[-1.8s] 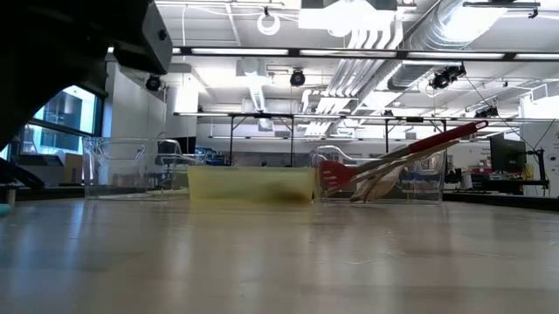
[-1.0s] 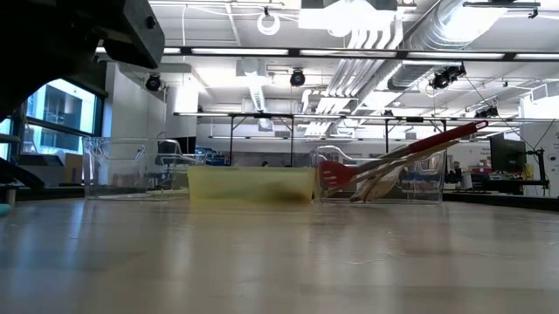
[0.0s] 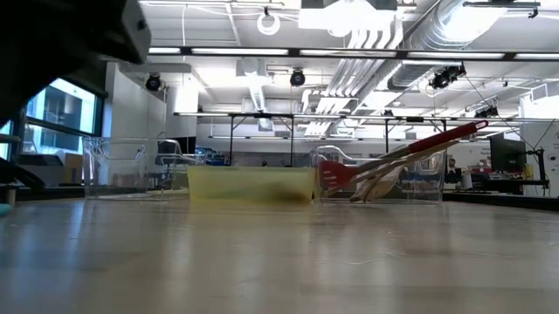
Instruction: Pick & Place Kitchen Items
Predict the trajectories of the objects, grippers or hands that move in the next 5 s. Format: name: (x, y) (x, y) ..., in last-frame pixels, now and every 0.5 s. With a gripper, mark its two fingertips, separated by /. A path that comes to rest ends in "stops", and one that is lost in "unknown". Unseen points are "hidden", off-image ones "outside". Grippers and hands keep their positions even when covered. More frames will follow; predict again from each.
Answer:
robot's left gripper: outside outside outside/(11, 215) outside outside outside outside outside outside outside outside

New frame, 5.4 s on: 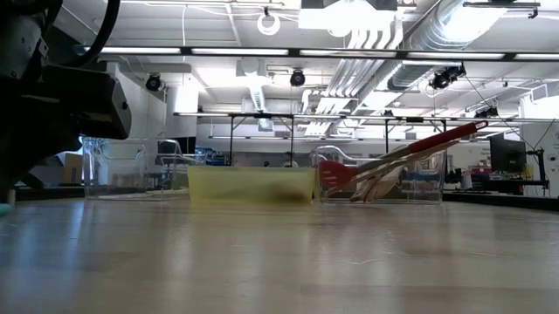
teal utensil: (3, 209) (10, 210) (21, 209) (93, 167) (177, 104) (258, 35) (267, 107) (247, 175) (243, 189) stops
robot's left gripper: outside outside outside (12, 238)/(24, 239) (203, 106)/(209, 105) (237, 55)/(240, 54) (238, 119)/(240, 119) (219, 177)/(219, 177) (212, 179)/(213, 180) (206, 151)/(205, 152) (235, 52)/(235, 52)

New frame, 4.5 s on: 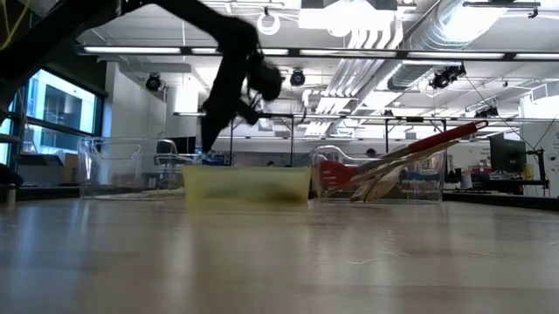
robot's left gripper: (203, 156)/(201, 157) (238, 59)/(238, 59) outside (155, 7)/(155, 7) (130, 41)/(130, 41) (142, 80)/(142, 80) (145, 89)/(145, 89) stops
robot's right gripper: outside outside outside outside (490, 6)/(490, 6) (464, 51)/(464, 52) (463, 71)/(463, 71) stops

